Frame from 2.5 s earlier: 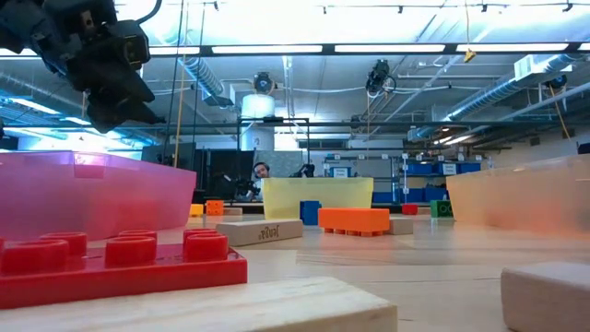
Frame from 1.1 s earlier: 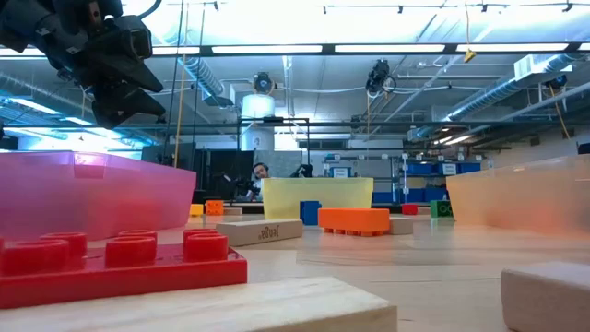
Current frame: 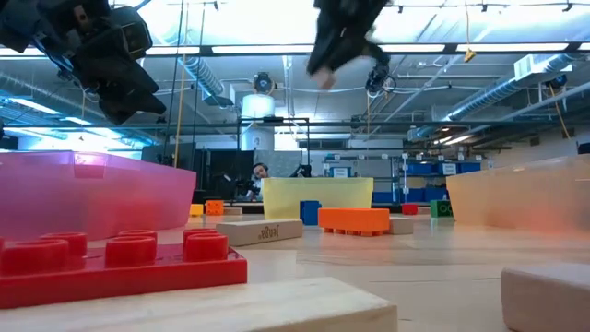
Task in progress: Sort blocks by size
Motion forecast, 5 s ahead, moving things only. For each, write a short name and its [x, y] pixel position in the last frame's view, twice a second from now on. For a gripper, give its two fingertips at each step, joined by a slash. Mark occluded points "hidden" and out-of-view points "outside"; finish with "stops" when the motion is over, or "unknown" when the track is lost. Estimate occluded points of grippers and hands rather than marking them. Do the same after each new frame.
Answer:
small wooden block: [324, 78] [326, 152] hidden hidden hidden hidden hidden hidden hidden hidden hidden
blue toy brick: hidden hidden hidden hidden hidden hidden hidden hidden hidden [480, 167] [533, 154]
robot's left gripper: [163, 108]/[156, 89] [166, 111]/[160, 93] [166, 111]/[160, 94] [166, 112]/[160, 94] [166, 112]/[161, 94] [167, 112]/[161, 94] [167, 112]/[162, 94] [167, 112]/[161, 94] [167, 112]/[162, 94] [173, 101]/[168, 83] [173, 101]/[168, 83]
robot's right gripper: [312, 73]/[318, 77] [316, 162]/[321, 163] [312, 166]/[329, 171] [382, 148]/[400, 149] [435, 167]/[457, 168] [446, 179]/[470, 177] [458, 205]/[486, 206] [459, 216]/[484, 217] [462, 216]/[479, 217] [450, 154]/[466, 157] [514, 133]/[537, 137]

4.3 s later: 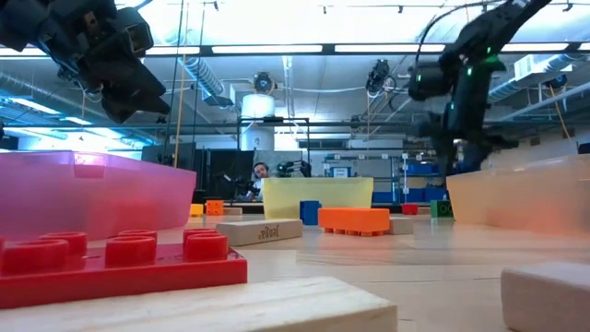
blue toy brick: [458, 172] [512, 159] [565, 146] hidden hidden hidden hidden hidden hidden hidden hidden
large orange toy brick: [354, 221] [354, 221] [354, 221] [354, 221] [354, 221] [354, 221] [354, 221] [354, 221] [349, 220] [344, 218] [327, 189]
robot's left gripper: [168, 109]/[163, 92] [173, 101]/[168, 83] [174, 100]/[169, 81] [178, 93]/[173, 73] [177, 94]/[172, 74] [175, 107]/[172, 92] [252, 117]/[259, 108] [355, 159]/[345, 160] [380, 190]/[368, 194] [360, 220]/[346, 226] [353, 227]/[348, 231]
robot's right gripper: [445, 185]/[461, 187] [485, 123]/[505, 127] [567, 167]/outside [576, 191]/outside [548, 168]/outside [508, 140]/[544, 143] [518, 145]/[551, 147] [522, 146]/[544, 145] [519, 145]/[535, 144] [512, 144]/[528, 143] [510, 144]/[526, 142]

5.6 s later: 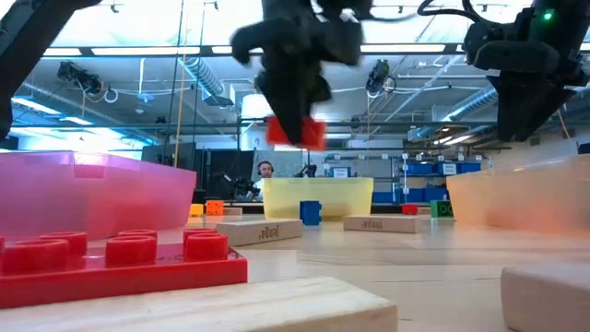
large orange toy brick: [296, 133] [193, 104] [114, 157] hidden hidden hidden hidden hidden hidden hidden hidden
robot's left gripper: [304, 149]/[299, 147] [200, 111]/[198, 107] [128, 170]/[121, 169] [122, 179]/[109, 178] [102, 153]/[92, 150] [100, 142]/[101, 137] [118, 142]/[131, 133] outside outside outside outside
robot's right gripper: [505, 143]/[522, 142] [501, 142]/[519, 142] [487, 137]/[507, 142] [480, 135]/[504, 142] [479, 134]/[504, 142] [479, 134]/[504, 142] [478, 134]/[503, 142] [478, 134]/[501, 141] [476, 133]/[498, 141] [473, 132]/[495, 140] [469, 130]/[491, 139]

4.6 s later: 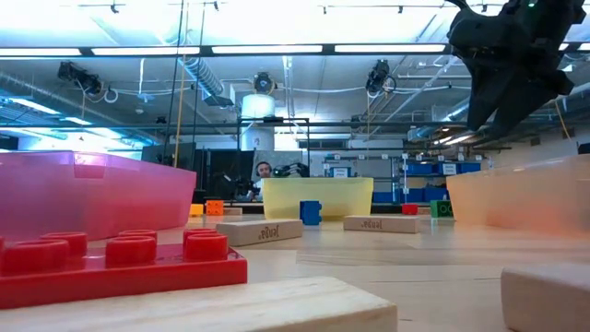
robot's left gripper: outside outside outside outside outside outside outside [43, 109]/[33, 103] [90, 172]/[81, 174] [93, 172]/[80, 176] [135, 158]/[129, 152]
robot's right gripper: [473, 132]/[495, 140] [469, 130]/[491, 139] [462, 131]/[485, 141] [455, 129]/[478, 139] [455, 129]/[477, 139] [453, 129]/[474, 138] [452, 128]/[472, 137] [441, 121]/[462, 134] [434, 116]/[456, 131] stops

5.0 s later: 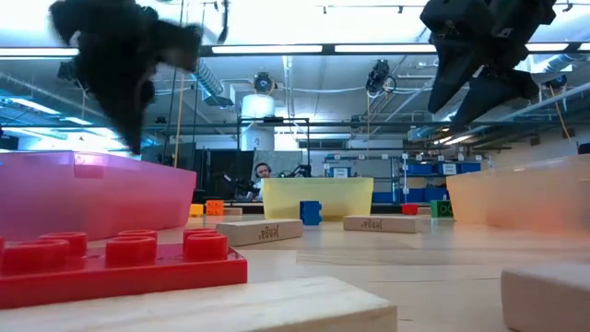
robot's left gripper: [135, 158]/[129, 152] [255, 78]/[252, 48] [216, 89]/[205, 60] [175, 51]/[151, 10] [179, 42]/outside [189, 18]/outside [190, 16]/outside [190, 17]/outside [189, 19]/outside [189, 19]/outside [191, 14]/outside
robot's right gripper: [433, 115]/[455, 131] [399, 69]/[408, 97] [410, 19]/[416, 47] outside outside outside outside outside outside outside outside

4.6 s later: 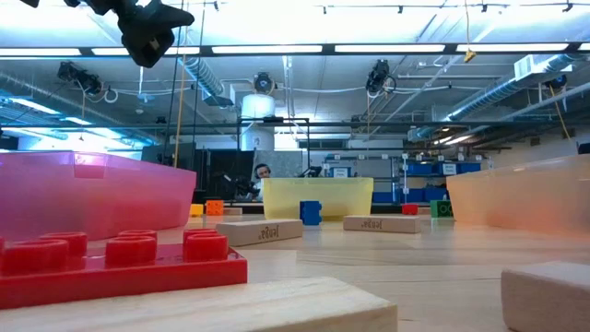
small wooden block: hidden hidden hidden [526, 33] [327, 27] [316, 118] [309, 172] hidden hidden hidden hidden
robot's left gripper: [190, 16]/outside [191, 14]/outside [190, 16]/outside [199, 3]/outside [201, 57]/[191, 32] [203, 76]/[204, 60] [205, 78]/[208, 61] [208, 72]/[212, 54] [207, 73]/[211, 55] stops
robot's right gripper: outside outside outside [561, 12]/[584, 28] [330, 25]/[344, 35] [293, 110]/[302, 115] [310, 189]/[319, 191] [304, 165]/[322, 170] [380, 151]/[400, 147] [432, 192]/[460, 188] [435, 207]/[464, 207]

